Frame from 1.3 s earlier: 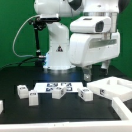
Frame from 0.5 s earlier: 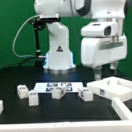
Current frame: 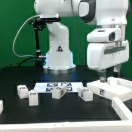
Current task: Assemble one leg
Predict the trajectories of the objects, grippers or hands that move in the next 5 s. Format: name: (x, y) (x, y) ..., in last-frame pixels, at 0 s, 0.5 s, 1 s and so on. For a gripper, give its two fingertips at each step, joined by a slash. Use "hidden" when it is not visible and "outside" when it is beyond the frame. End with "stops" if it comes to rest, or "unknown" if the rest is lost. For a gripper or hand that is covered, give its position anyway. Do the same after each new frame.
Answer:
white square tabletop: (117, 88) (117, 89) (117, 89) (118, 89) (112, 71) (106, 66) (102, 68) (98, 71) (92, 80) (90, 87) (90, 96)
gripper: (105, 82)/(115, 77) (107, 92)/(116, 87) (110, 98)/(118, 93) (112, 96)/(116, 94) (105, 86)/(106, 86) (85, 67)/(87, 67) (84, 68)/(85, 67) (71, 76)/(73, 75) (66, 82)/(68, 82) (60, 96)/(62, 95) (60, 101)/(62, 101)

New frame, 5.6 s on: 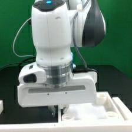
white square tabletop: (89, 109) (91, 111) stops
white table leg with tags: hidden hidden hidden hidden (59, 92) (59, 92) (59, 92) (59, 92) (58, 92) (62, 82) (70, 76)
gripper: (58, 117)/(60, 117) (60, 118)/(62, 118) (56, 109)/(74, 107) (65, 86)/(87, 85) (53, 83)/(73, 83) (52, 78)/(71, 77) (46, 84)/(65, 85) (48, 87)/(65, 89) (49, 90)/(65, 91) (55, 86)/(63, 87) (69, 75)/(78, 75)

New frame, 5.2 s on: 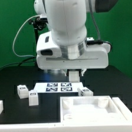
white table leg with tags: (74, 76) (100, 70) (107, 77) (114, 84) (119, 91) (115, 96) (114, 101) (115, 104) stops
gripper: (70, 76)/(79, 75) (91, 67)/(101, 66) (102, 65)/(113, 64) (106, 78)/(117, 76) (111, 87)/(122, 86) (107, 90)/(117, 89) (107, 94)/(118, 93) (107, 98)/(118, 97) (100, 95)/(122, 94) (102, 96)/(127, 94) (108, 96)/(122, 95)

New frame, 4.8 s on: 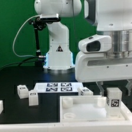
white square tabletop: (91, 110) (92, 110) (93, 111) (93, 111) stops
white table leg with tags: (114, 104) (115, 103) (116, 104) (117, 105) (117, 105) (116, 105) (116, 105) (117, 106) (118, 106) stops
gripper: (105, 96)/(125, 95) (110, 95)/(121, 96) (113, 96)/(120, 98) (111, 95)/(129, 97) (103, 98)/(129, 96) (105, 103)/(125, 100) (111, 102)/(122, 102) (112, 100)/(119, 104) (111, 100)/(126, 104) (105, 101)/(131, 103) (107, 103)/(129, 102)

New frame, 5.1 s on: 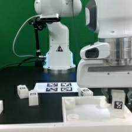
white square tabletop: (94, 111) (94, 111) (94, 111) (94, 111) (94, 111) (91, 111) (88, 111) stops
white table leg with tags: (118, 106) (118, 106) (117, 106) (117, 106) (117, 106) (114, 106) (111, 107) stops
gripper: (110, 103)/(126, 103) (113, 102)/(123, 104) (114, 102)/(119, 106) (107, 100)/(129, 102) (104, 102)/(129, 100) (105, 103)/(124, 101) (106, 103)/(118, 103) (106, 103)/(118, 103) (101, 103)/(121, 103) (98, 102)/(125, 104) (104, 102)/(119, 104)

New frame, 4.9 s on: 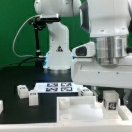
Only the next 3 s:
white square tabletop: (88, 111) (89, 111) (92, 111) (93, 110) (93, 109) (93, 108) (90, 110)
white table leg with tags: (111, 106) (112, 105) (116, 106) (117, 106) (116, 106) (116, 106) (113, 106)
gripper: (101, 102)/(123, 104) (106, 103)/(117, 104) (109, 102)/(116, 106) (112, 101)/(114, 105) (112, 100)/(113, 105) (114, 99)/(112, 104) (118, 94)/(115, 101)

